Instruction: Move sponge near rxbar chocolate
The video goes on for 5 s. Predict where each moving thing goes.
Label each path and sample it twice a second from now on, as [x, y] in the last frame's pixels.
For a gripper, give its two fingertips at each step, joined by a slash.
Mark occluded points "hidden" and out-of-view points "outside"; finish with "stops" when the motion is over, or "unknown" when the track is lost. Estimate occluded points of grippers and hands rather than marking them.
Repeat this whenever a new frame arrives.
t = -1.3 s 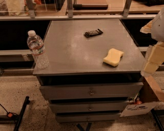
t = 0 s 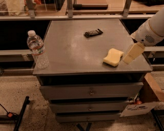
yellow sponge: [113, 57] [113, 57] [113, 57] [112, 57] [112, 57] [113, 56] [111, 51] [109, 44] [106, 40] [104, 39] [102, 38]
robot gripper: [125, 62]/[131, 36] [118, 66]/[128, 41] [113, 68]/[122, 47] [110, 68]/[116, 53] [111, 65]/[112, 58] [112, 65]/[113, 58] [110, 60]/[111, 53] [107, 52]/[107, 45] [104, 47]/[105, 41] [101, 45]/[102, 40] [99, 44]/[100, 39]

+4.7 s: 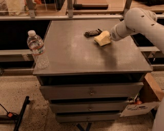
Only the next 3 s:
robot gripper: [100, 45]/[101, 39] [99, 43]/[99, 38] [97, 43]/[98, 38] [96, 43]/[99, 35] [94, 43]/[102, 31] [95, 43]/[105, 28] [99, 41]/[109, 26]

